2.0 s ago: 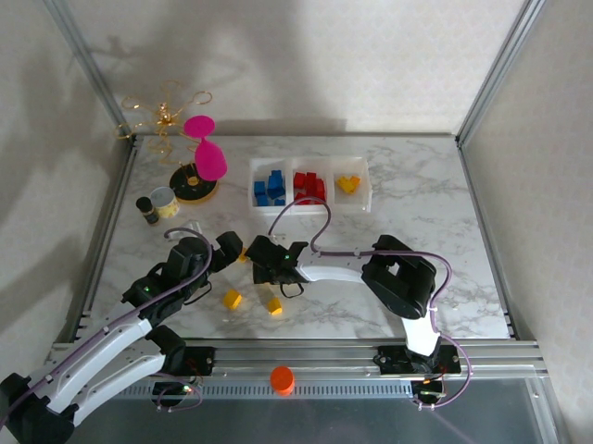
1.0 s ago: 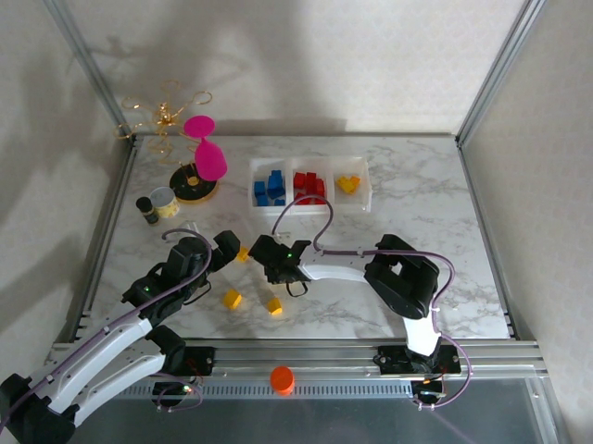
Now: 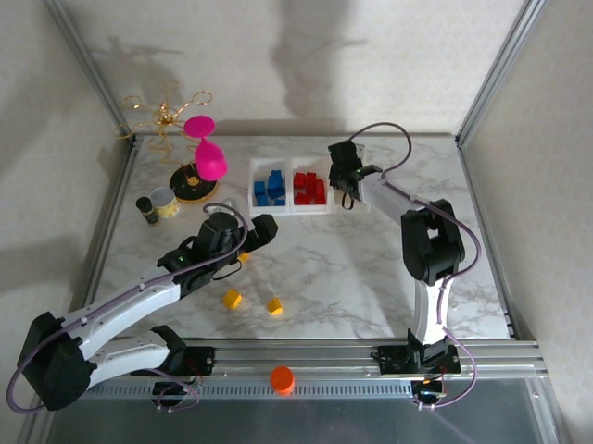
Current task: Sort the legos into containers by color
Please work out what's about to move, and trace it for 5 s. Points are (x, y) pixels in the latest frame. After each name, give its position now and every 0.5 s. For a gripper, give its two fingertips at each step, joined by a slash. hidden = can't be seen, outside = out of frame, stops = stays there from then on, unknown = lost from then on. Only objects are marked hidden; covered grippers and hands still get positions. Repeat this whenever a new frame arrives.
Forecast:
robot's left gripper: (246, 233)/(272, 221) (250, 227)/(276, 215) (232, 235)/(258, 222) (214, 254)/(241, 239) (206, 261)/(232, 244) (204, 262)/(231, 245) (204, 262)/(231, 246) (214, 257)/(240, 241) (235, 238)/(262, 224) (247, 225)/(274, 213) (249, 220)/(276, 209)
robot's right gripper: (341, 176)/(350, 178) (336, 173)/(353, 175) (301, 212)/(323, 210) (277, 280)/(299, 273) (268, 304)/(286, 297) (268, 310)/(278, 305) (269, 300)/(278, 297) (292, 252)/(300, 252) (344, 182)/(351, 184) (343, 167)/(353, 170) (341, 170)/(356, 174)

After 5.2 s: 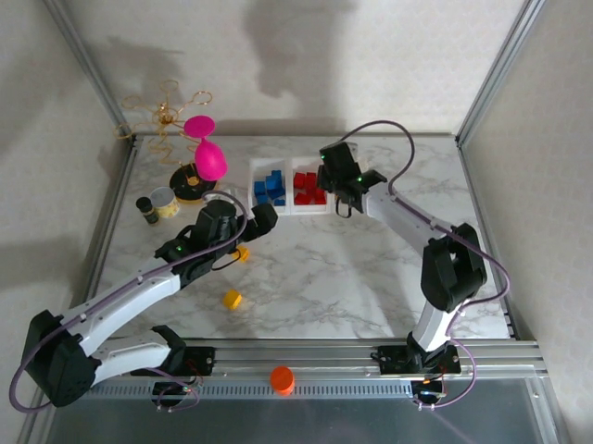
robot's left gripper: (244, 222)/(271, 210) (209, 239)/(236, 224) (188, 257)/(215, 238) (185, 261)/(210, 241) (184, 263)/(209, 242) (186, 261)/(211, 240) (217, 243)/(241, 228) (226, 226)/(251, 212) (228, 222)/(254, 208) (226, 223)/(252, 210) (204, 243)/(229, 227)
robot's right gripper: (326, 176)/(343, 179) (269, 242)/(292, 239) (238, 268)/(260, 260) (234, 254)/(254, 245) (236, 252)/(247, 246) (251, 251)/(260, 247) (327, 197)/(337, 198) (351, 177)/(360, 179) (361, 171)/(379, 175) (350, 160)/(373, 165) (304, 222)/(330, 220)

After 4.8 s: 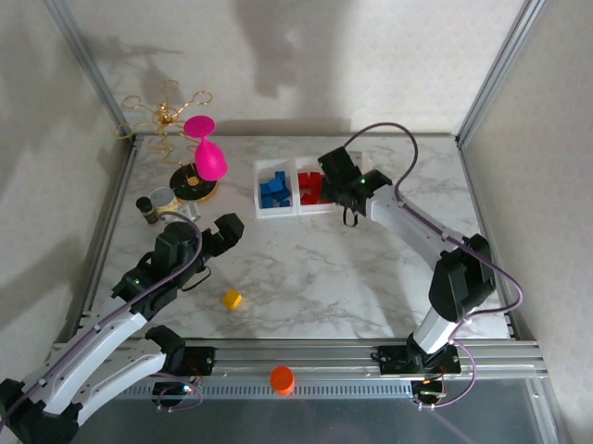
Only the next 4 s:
yellow lego block: (232, 299) (232, 299) (232, 299) (231, 299) (238, 286) (264, 233) hidden (346, 171) (346, 171)
robot's left gripper: (212, 232)/(236, 218) (190, 263)/(215, 244) (173, 276)/(199, 253) (168, 278)/(193, 255) (170, 275)/(195, 251) (194, 252)/(220, 233) (223, 232)/(249, 217) (230, 220)/(257, 207) (169, 214)/(199, 195)
robot's right gripper: (331, 190)/(357, 192) (256, 275)/(281, 263) (231, 312)/(251, 292) (227, 306)/(239, 291) (228, 299)/(238, 289) (279, 220)/(292, 217) (344, 171)/(357, 173) (342, 163)/(365, 167) (400, 184)/(432, 196)

